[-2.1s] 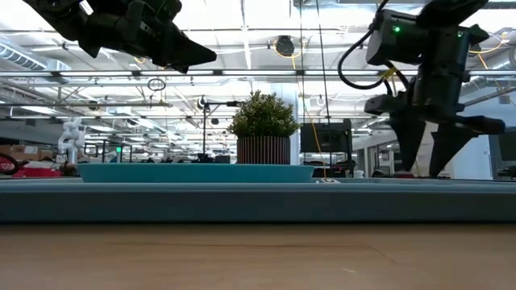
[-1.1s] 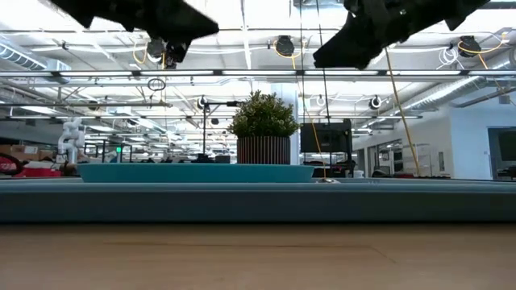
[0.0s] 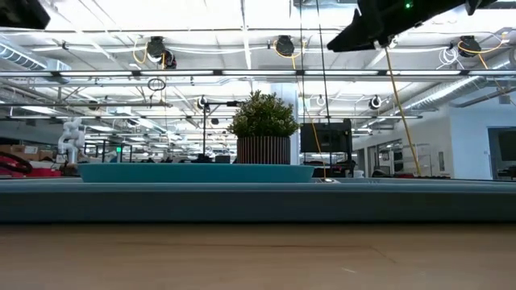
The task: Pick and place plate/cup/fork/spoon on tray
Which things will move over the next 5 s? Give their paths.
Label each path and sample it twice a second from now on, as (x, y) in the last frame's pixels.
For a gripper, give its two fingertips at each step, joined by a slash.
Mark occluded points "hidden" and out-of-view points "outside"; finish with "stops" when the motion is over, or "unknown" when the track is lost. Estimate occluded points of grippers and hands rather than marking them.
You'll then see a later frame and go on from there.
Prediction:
blue translucent cup: hidden hidden hidden hidden hidden hidden hidden (99, 50) (249, 61) (273, 87) (246, 96)
robot's left gripper: outside outside outside outside outside outside outside (110, 35)/(110, 35) (243, 61)/(243, 61) (269, 80)/(269, 80) (267, 94)/(267, 94)
robot's right gripper: (335, 48)/(340, 49) (339, 44)/(341, 52) (349, 33)/(348, 43) (354, 47)/(354, 56) (356, 45)/(355, 55) (356, 46)/(355, 56) (355, 47)/(355, 56) (358, 37)/(358, 48) (361, 37)/(361, 46) (375, 38)/(375, 48) (379, 35)/(380, 45)

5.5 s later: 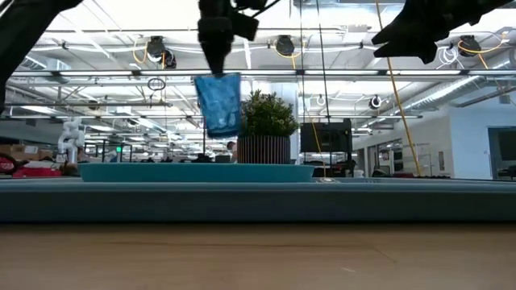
blue translucent cup: (219, 105) (178, 114) (154, 134) (148, 144) stops
robot's left gripper: (220, 84)/(220, 84) (170, 98)/(170, 98) (149, 121)/(149, 120) (152, 132)/(152, 131) (152, 132)/(151, 132) (150, 127)/(148, 127) (155, 123)/(153, 124) (180, 97)/(178, 96) (225, 75)/(221, 71) (269, 79)/(269, 70) outside
robot's right gripper: (377, 41)/(378, 52) (379, 47)/(381, 57) (384, 53)/(385, 63) (383, 53)/(384, 62) (383, 53)/(385, 62) (383, 53)/(385, 62) (383, 53)/(385, 62) (383, 53)/(384, 62) (373, 53)/(373, 61) (362, 66)/(361, 71) (361, 70)/(360, 76)

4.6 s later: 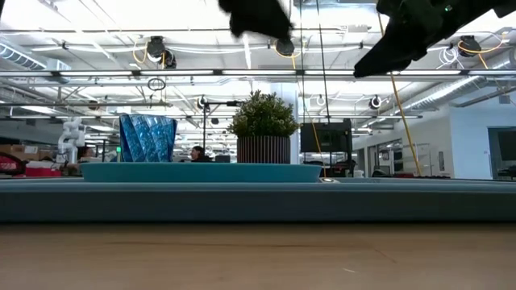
robot's left gripper: (289, 47)/(291, 36) outside (201, 16)/(201, 16) (173, 23)/(173, 23) (160, 38)/(160, 38) (150, 60)/(150, 60) (150, 61)/(150, 61) (150, 62)/(150, 62) (150, 63)/(150, 62) (144, 76)/(144, 76) (139, 79)/(139, 79)
robot's right gripper: (362, 66)/(361, 71) (358, 76)/(359, 80) (331, 90)/(331, 90) (306, 117)/(306, 117) (292, 142)/(292, 142) (301, 155)/(301, 155) (298, 160)/(298, 160) (300, 162)/(300, 162) (303, 163)/(303, 163) (340, 129)/(340, 129) (433, 151)/(433, 151)

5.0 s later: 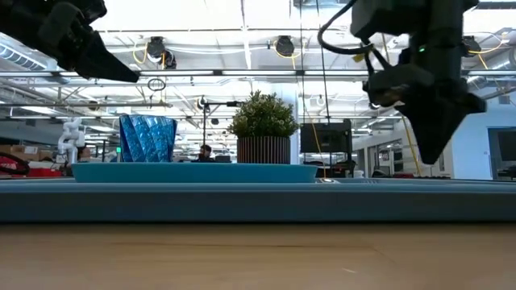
robot's left gripper: (139, 79)/(139, 79) (139, 79)/(139, 79) (117, 46)/(116, 46) (44, 21)/(44, 21) outside outside outside outside outside outside (50, 118)/(50, 118)
robot's right gripper: (433, 151)/(433, 151) (487, 147)/(487, 147) outside outside (452, 121)/(452, 121) (444, 135)/(444, 135) (442, 136)/(442, 136) (447, 138)/(447, 138) (450, 139)/(450, 139) (462, 142)/(462, 142) (484, 115)/(484, 115)

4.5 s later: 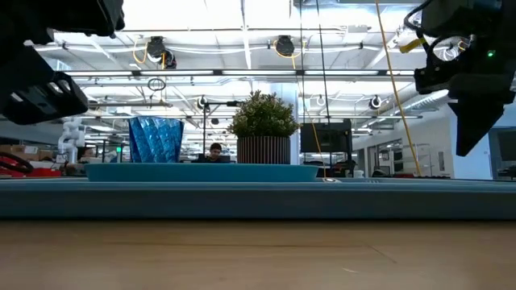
robot's left gripper: outside (50, 118)/(50, 118) (5, 124)/(5, 124) outside outside outside outside outside (20, 60)/(17, 58) outside (246, 10)/(246, 9)
robot's right gripper: (462, 142)/(462, 142) (484, 115)/(484, 115) outside outside outside outside outside outside (513, 13)/(513, 13) (367, 0)/(367, 0) (313, 16)/(313, 16)

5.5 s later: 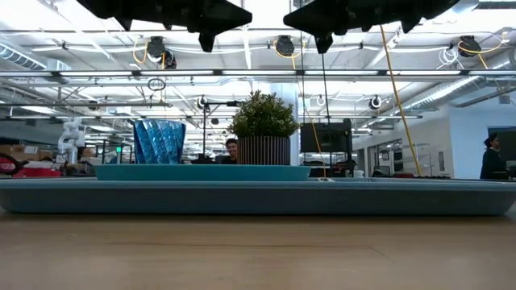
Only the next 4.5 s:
robot's left gripper: (253, 19)/(253, 17) (260, 11)/(260, 10) (267, 18)/(266, 17) (251, 20)/(251, 20) (202, 33)/(202, 33) (164, 49)/(164, 49) (144, 62)/(144, 62) (130, 70)/(130, 70) (130, 71)/(130, 71) (129, 75)/(129, 74)
robot's right gripper: (295, 23)/(295, 23) (285, 13)/(285, 13) (281, 15)/(281, 15) (301, 16)/(301, 16) (352, 37)/(352, 37) (379, 64)/(379, 64) (396, 73)/(396, 73) (403, 87)/(403, 87) (409, 69)/(409, 69) (409, 67)/(409, 67)

